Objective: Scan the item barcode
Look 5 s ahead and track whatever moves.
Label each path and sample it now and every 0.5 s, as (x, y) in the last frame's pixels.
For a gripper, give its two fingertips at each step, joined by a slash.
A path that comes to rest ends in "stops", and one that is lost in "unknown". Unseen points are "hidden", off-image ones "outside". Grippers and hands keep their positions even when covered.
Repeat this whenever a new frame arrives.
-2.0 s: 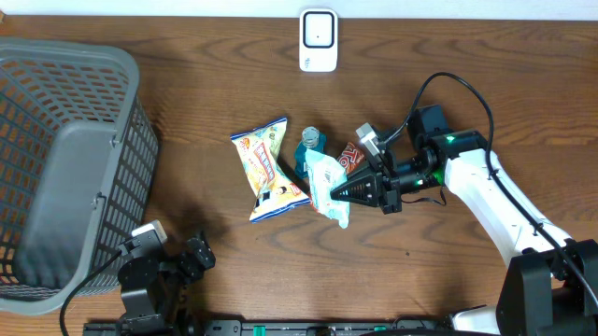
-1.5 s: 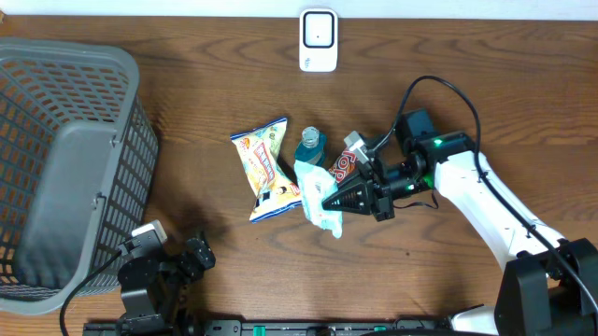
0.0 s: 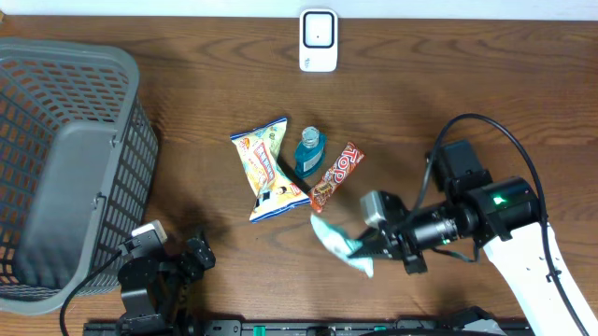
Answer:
pale mint wipes packet: (342, 245) (341, 183) (341, 121) (340, 59) (348, 65) (421, 96) (535, 127) (579, 159) (571, 162) stops
robot's right gripper: (347, 252)/(347, 252) (368, 167)/(368, 167) (354, 126)/(354, 126) (338, 55)/(338, 55) (335, 52)/(335, 52) (422, 93)/(422, 93) (574, 123)/(574, 123) outside (564, 116)/(594, 141) (446, 76)/(478, 110) (339, 111)/(379, 119)

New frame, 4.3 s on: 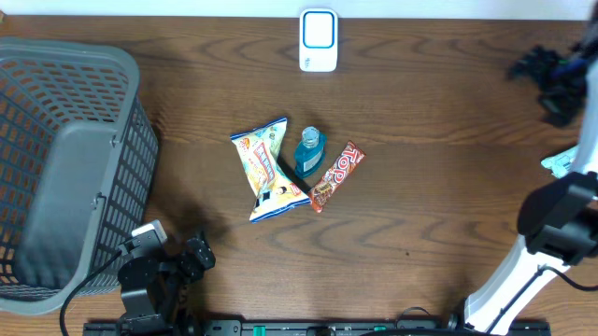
teal mouthwash bottle: (309, 153) (309, 153) (309, 153) (309, 153) (309, 153) (309, 153) (307, 154) (301, 156) (302, 159) (301, 159) (294, 163)
robot's right gripper: (506, 76)/(539, 112) (370, 105)/(406, 126) (338, 128)/(369, 108) (339, 150)/(335, 103) (320, 153)/(310, 109) (313, 161)/(301, 121) (307, 163)/(296, 129) (301, 158)/(295, 143) (303, 162)/(298, 149) (299, 165)/(292, 137) (286, 156)/(283, 145)

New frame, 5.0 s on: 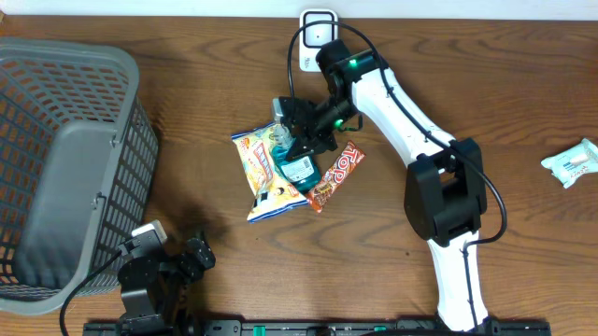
teal mouthwash bottle: (294, 163) (299, 168) (301, 172) (301, 172) (301, 172) (302, 171) (307, 172) (302, 155) (297, 139) (298, 129) (293, 117)
yellow snack bag: (267, 172) (266, 174) (249, 166) stops
robot's right gripper: (286, 156)/(283, 145) (297, 158)/(295, 148) (299, 133)/(297, 125) (287, 117)/(302, 89) (268, 119)/(296, 110) (292, 131)/(302, 129) (294, 130)/(301, 128) (286, 99)/(293, 98) (287, 94)/(295, 93) (287, 84)/(295, 83) (283, 76)/(291, 75)

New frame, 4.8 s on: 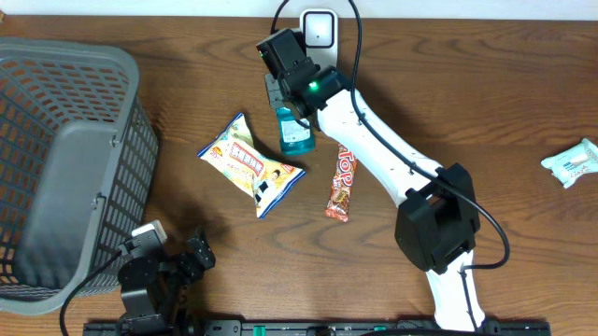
teal mouthwash bottle: (294, 123) (291, 108) (291, 108) (291, 108) (291, 108) (291, 108) (291, 108) (286, 109) (290, 116) (314, 127) (331, 132)
robot's right gripper: (284, 80)/(292, 78) (280, 75)/(289, 73) (277, 78)/(296, 75) (260, 82)/(305, 68) (282, 110)/(305, 68) (288, 118)/(300, 78) (278, 113)/(287, 74) (270, 110)/(273, 92) (269, 113)/(270, 103) (299, 124)/(302, 116) (324, 118)/(324, 115)

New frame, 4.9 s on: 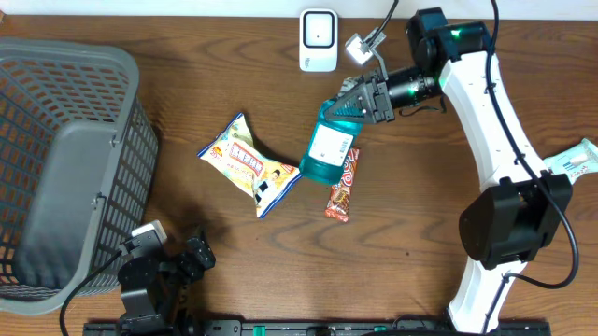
pale mint wipes packet: (571, 162) (571, 162) (571, 162) (571, 162) (571, 162) (571, 162) (571, 162) (573, 165) (580, 175) stops
teal mouthwash bottle: (333, 136) (324, 117) (315, 98) (312, 72) (332, 23) (327, 21) (384, 36) hidden (553, 148) hidden hidden
robot's right gripper: (324, 114)/(325, 110) (319, 132)/(319, 126) (302, 104)/(310, 95) (316, 49)/(326, 41) (311, 12)/(319, 5) (307, 10)/(313, 2) (414, 27)/(423, 19) (544, 100)/(557, 97) (541, 98)/(588, 98) (439, 25)/(494, 33) (334, 133)/(372, 142)

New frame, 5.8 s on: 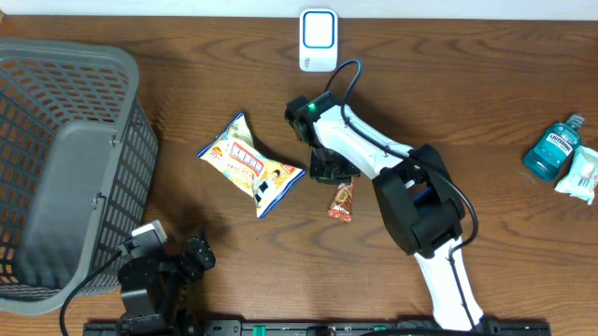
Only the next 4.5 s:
red candy bar: (345, 183) (333, 178) (304, 166) (281, 156) (266, 158) (256, 154) (252, 154) (281, 142) (318, 129) (324, 116)
yellow snack bag: (249, 166) (245, 169) (236, 173) (230, 176) stops
robot's right gripper: (343, 182)/(347, 182) (340, 185)/(340, 185) (288, 189)/(288, 189) (279, 156)/(279, 156) (266, 161)/(266, 161) (254, 158)/(254, 158) (253, 157)/(253, 157) (279, 142)/(279, 142) (322, 129)/(322, 129) (320, 93)/(320, 93)

